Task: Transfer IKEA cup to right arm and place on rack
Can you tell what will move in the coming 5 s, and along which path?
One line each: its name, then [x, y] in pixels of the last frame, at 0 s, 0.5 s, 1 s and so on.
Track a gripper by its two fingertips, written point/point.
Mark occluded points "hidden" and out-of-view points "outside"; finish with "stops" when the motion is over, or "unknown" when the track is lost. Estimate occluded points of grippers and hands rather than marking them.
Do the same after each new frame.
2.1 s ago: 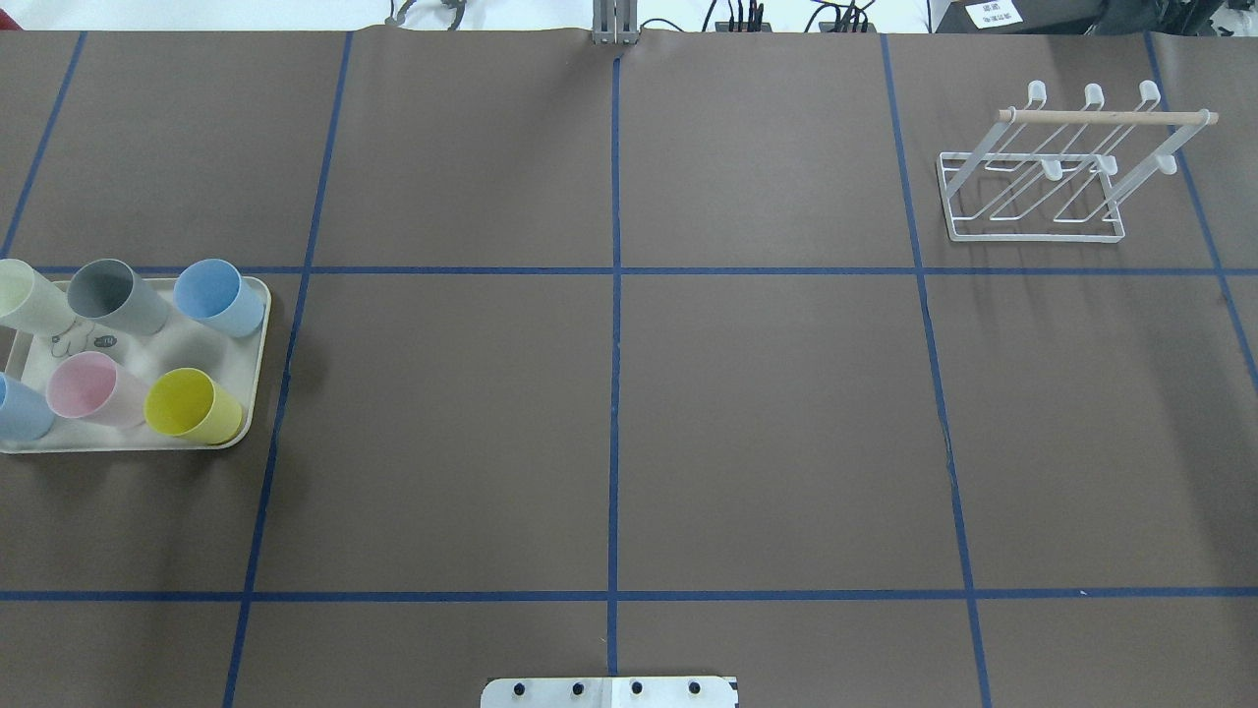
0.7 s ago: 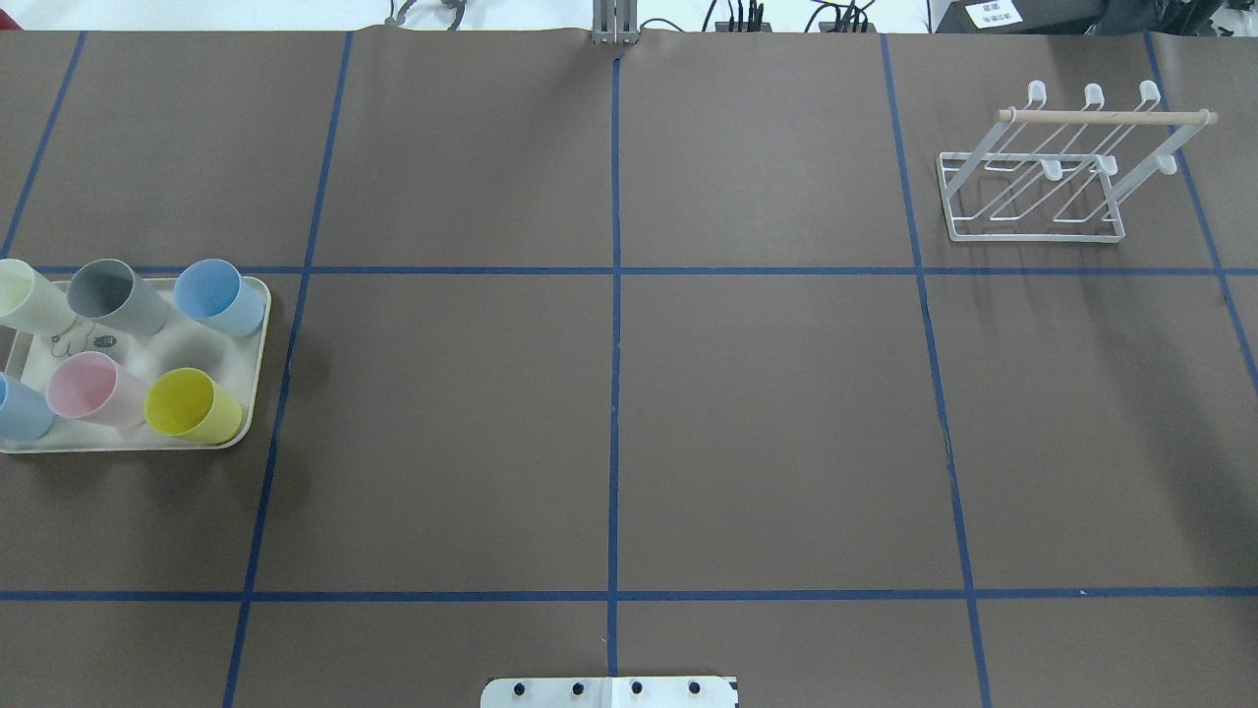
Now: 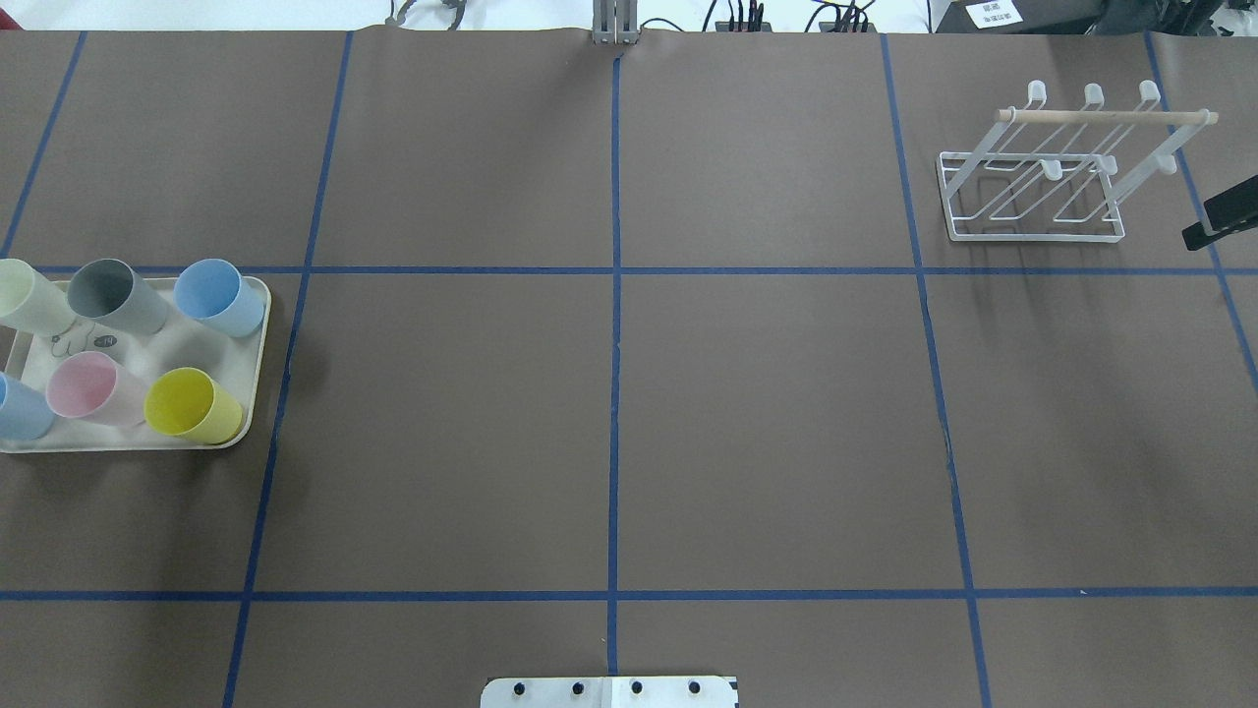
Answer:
robot's right gripper: [1191, 245]/outside [1173, 231]/[1245, 229] [1172, 231]/[1244, 229] [1171, 230]/[1243, 229] [1171, 231]/[1242, 228] [1171, 231]/[1242, 228] [1170, 231]/[1242, 229] [1170, 231]/[1242, 228] [1170, 230]/[1241, 228] [1170, 229]/[1241, 227] [1159, 216]/[1229, 211]

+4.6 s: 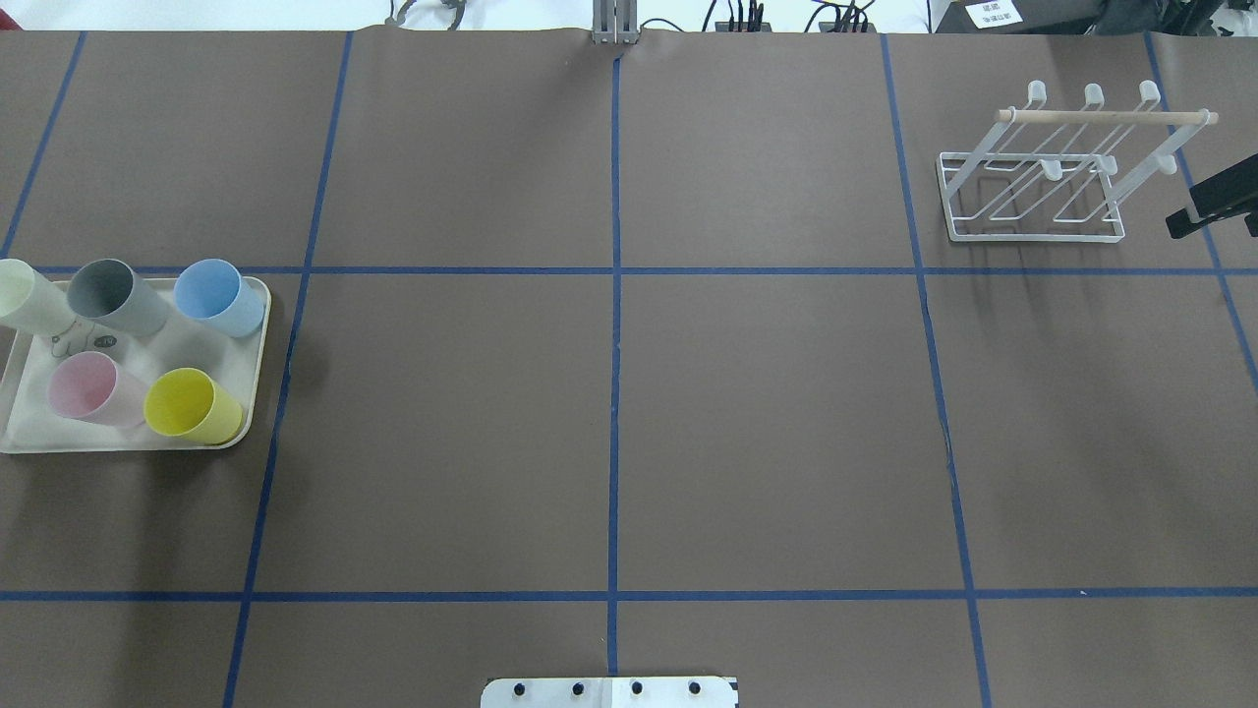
light blue cup: hidden hidden hidden hidden hidden hidden [409, 43] [419, 55] [438, 76] [456, 98] [479, 146]
robot's left gripper: outside outside outside outside outside outside [331, 52]/[331, 50] [424, 109]/[424, 106] [442, 118]/[442, 114] [448, 154]/[448, 150] [461, 198]/[460, 195]
robot's right gripper: [1169, 227]/[1240, 224] [1156, 211]/[1225, 206] [1171, 168]/[1251, 157] [1185, 53]/outside outside/[1235, 18] outside/[1171, 32] outside/[1113, 70] outside/[1030, 78] [867, 68]/[892, 144] [800, 139]/[819, 202] [723, 216]/[740, 270]

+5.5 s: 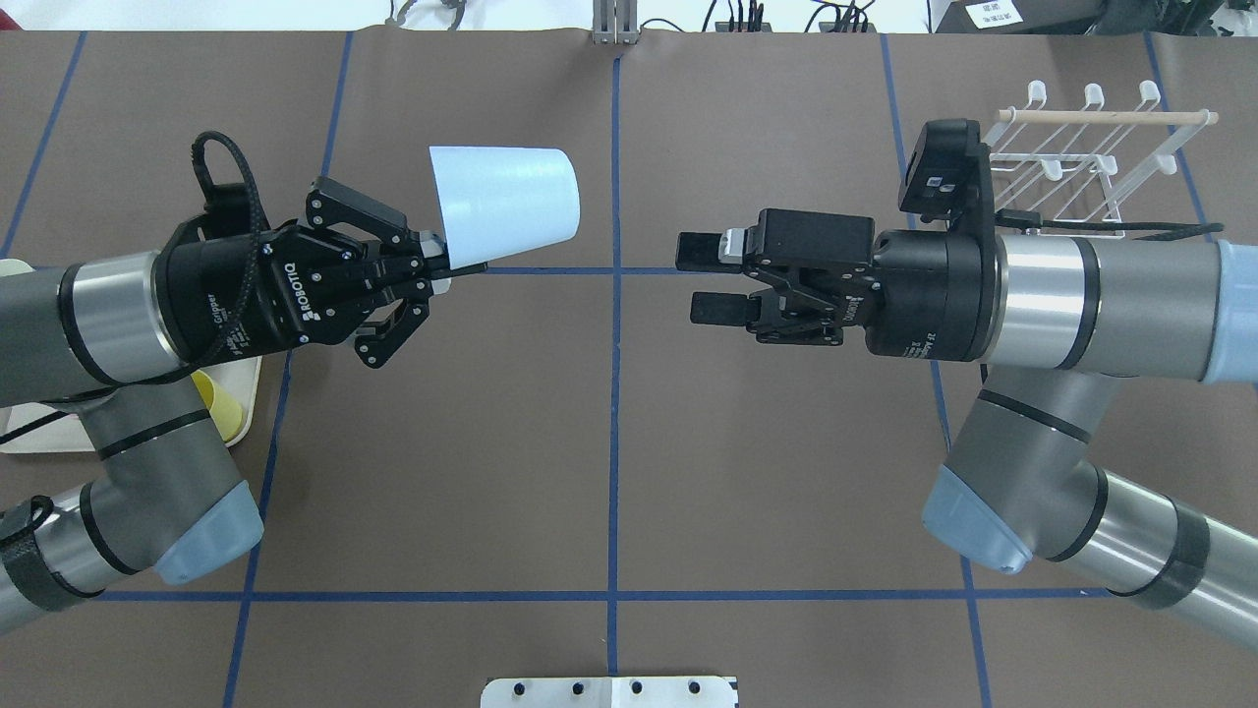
light blue cup: [503, 205] [524, 248] [534, 273] [571, 309] [576, 311] [579, 309] [593, 306] [596, 305] [595, 304] [592, 295] [629, 278]
robot's left gripper: [493, 264]/[492, 261] [508, 297]/[507, 294] [526, 327]/[526, 324] [559, 358]/[558, 355] [563, 359]/[562, 355] [570, 356]/[569, 353] [579, 353]/[578, 350] [579, 353]/[578, 350] [580, 352]/[579, 349] [582, 381]/[566, 321] [570, 400]/[538, 291]
robot's right gripper: [671, 254]/[684, 305] [654, 253]/[668, 304] [644, 241]/[658, 294] [639, 234]/[654, 288] [632, 248]/[648, 301] [620, 272]/[638, 322] [615, 271]/[633, 322] [614, 269]/[632, 320] [608, 271]/[624, 314] [607, 265]/[621, 303] [615, 253]/[628, 292]

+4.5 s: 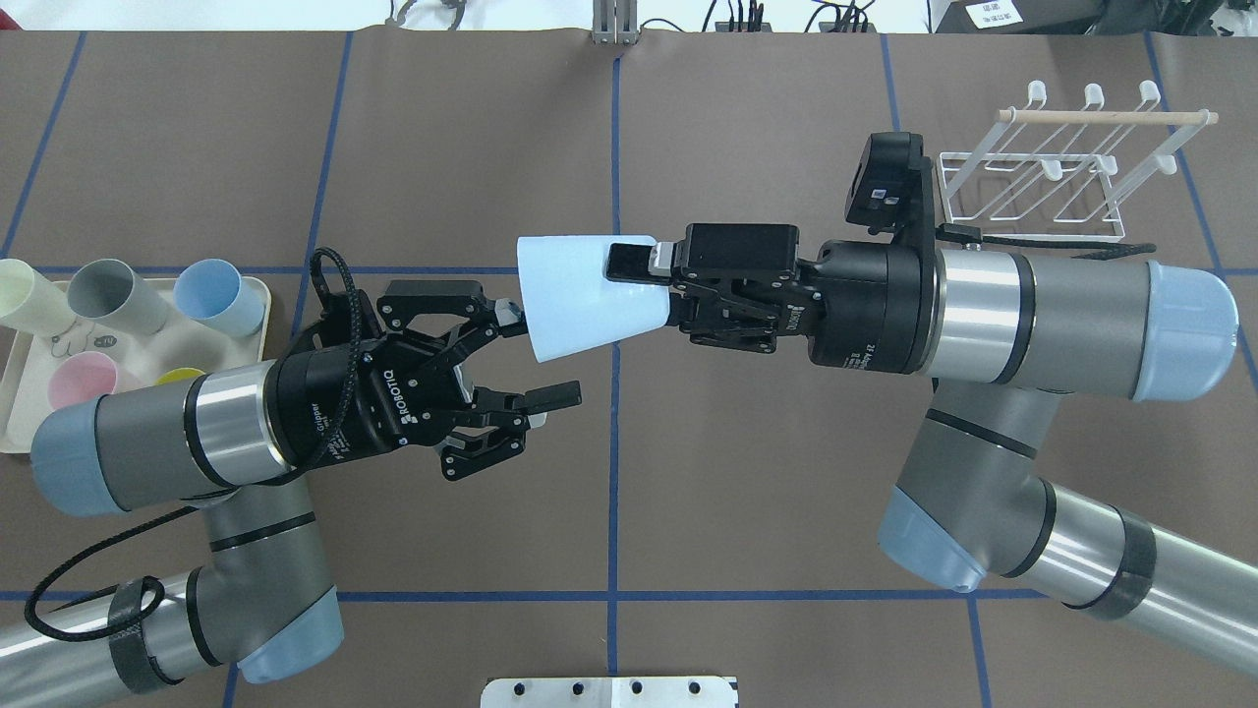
light blue cup: [592, 295] [629, 278] [682, 246] [780, 169] [914, 82] [1023, 100] [1122, 153] [1217, 176] [1255, 201] [1255, 203] [1247, 179]
robot's left gripper: [582, 382]/[566, 320] [570, 400]/[538, 291] [550, 354]/[515, 245] [535, 303]/[507, 209] [518, 235]/[515, 154] [517, 190]/[552, 117] [470, 178]/[534, 123] [459, 178]/[526, 125] [397, 164]/[478, 131] [284, 120]/[379, 110] [235, 119]/[332, 114]
robot's right gripper: [607, 265]/[621, 303] [616, 253]/[628, 292] [699, 221]/[705, 261] [807, 115]/[812, 163] [916, 39]/[938, 80] [1021, 79]/[1061, 98] [1105, 133]/[1156, 139] [1219, 160]/outside [1248, 186]/outside [1250, 195]/outside [1237, 167]/outside

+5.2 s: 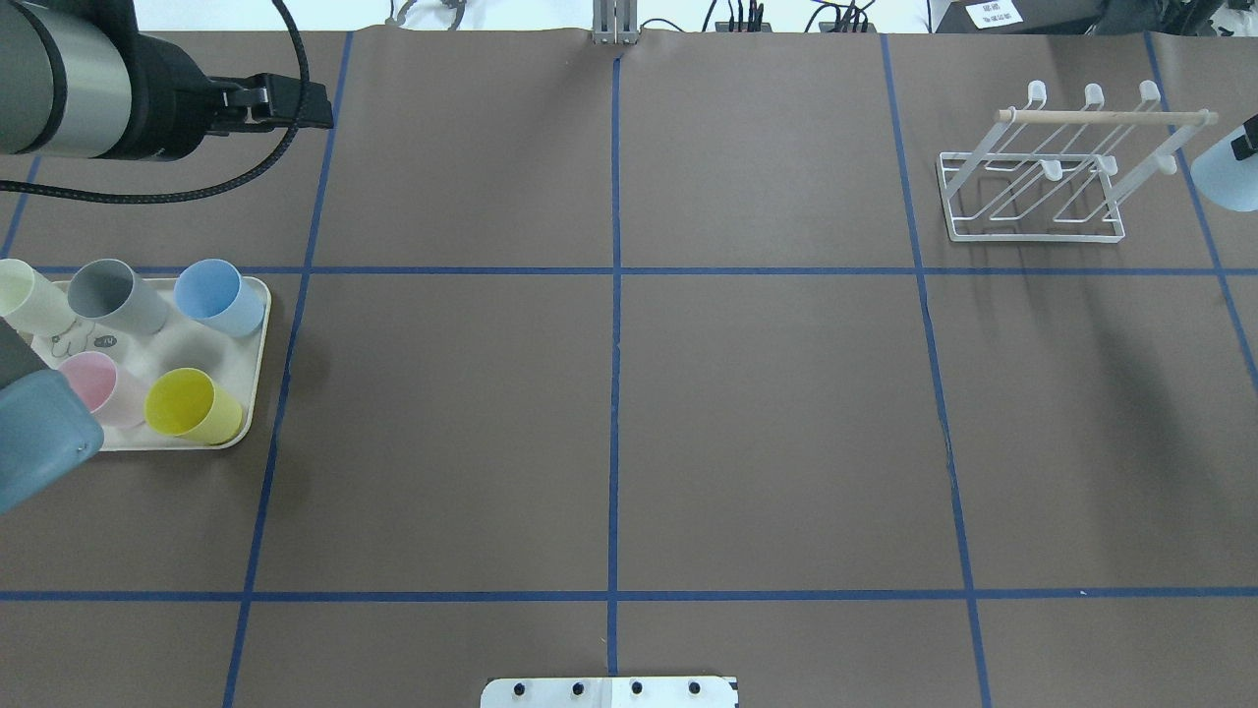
light blue cup: [1242, 165] [1222, 144] [1211, 147] [1204, 158] [1200, 161] [1203, 159] [1202, 152] [1197, 149] [1192, 153] [1190, 158] [1189, 164]
robot's right gripper: [1235, 152]/outside [1215, 125]/outside [1197, 134]/[1255, 119] [1185, 144]/[1242, 129] [1179, 147]/[1236, 131] [1186, 142]/[1244, 126] [1184, 135]/[1241, 119] [1180, 131]/[1236, 114] [1172, 139]/[1228, 123] [1167, 148]/[1223, 131] [1167, 153]/[1222, 137]

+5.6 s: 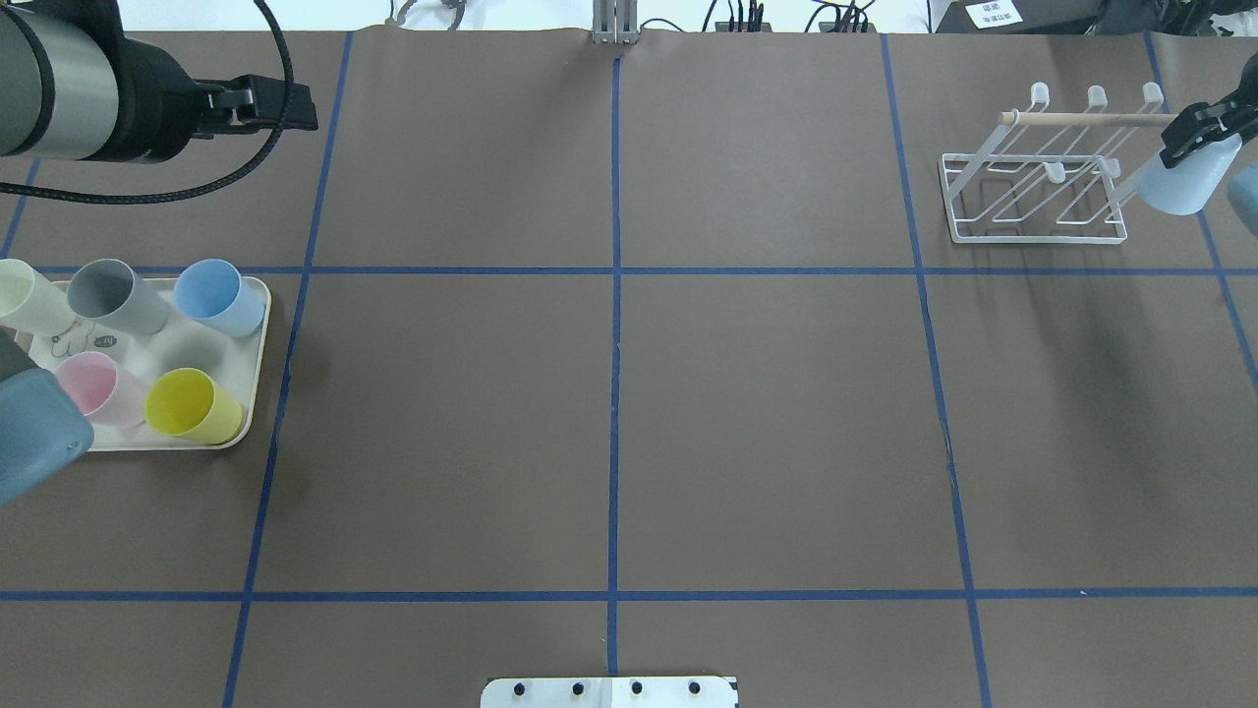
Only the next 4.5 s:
light blue cup: [1187, 171] [1180, 168] [1168, 170] [1142, 187] stops
robot's left gripper: [212, 124]/[309, 117] [212, 124]/[309, 117] [211, 125]/[307, 118] [211, 126]/[307, 119] [190, 109]/[287, 100] [101, 79]/[203, 82] outside/[71, 149] outside/[4, 242] outside outside/[26, 331]
robot's right gripper: [1164, 160]/[1219, 144] [1157, 157]/[1212, 142] [1153, 154]/[1208, 139] [1150, 154]/[1213, 136] [1160, 131]/[1235, 113] [1174, 97]/[1249, 84] [1174, 75]/[1254, 66] [1143, 54]/[1225, 54] [1082, 57]/[1164, 63] [1043, 66]/[1125, 76]

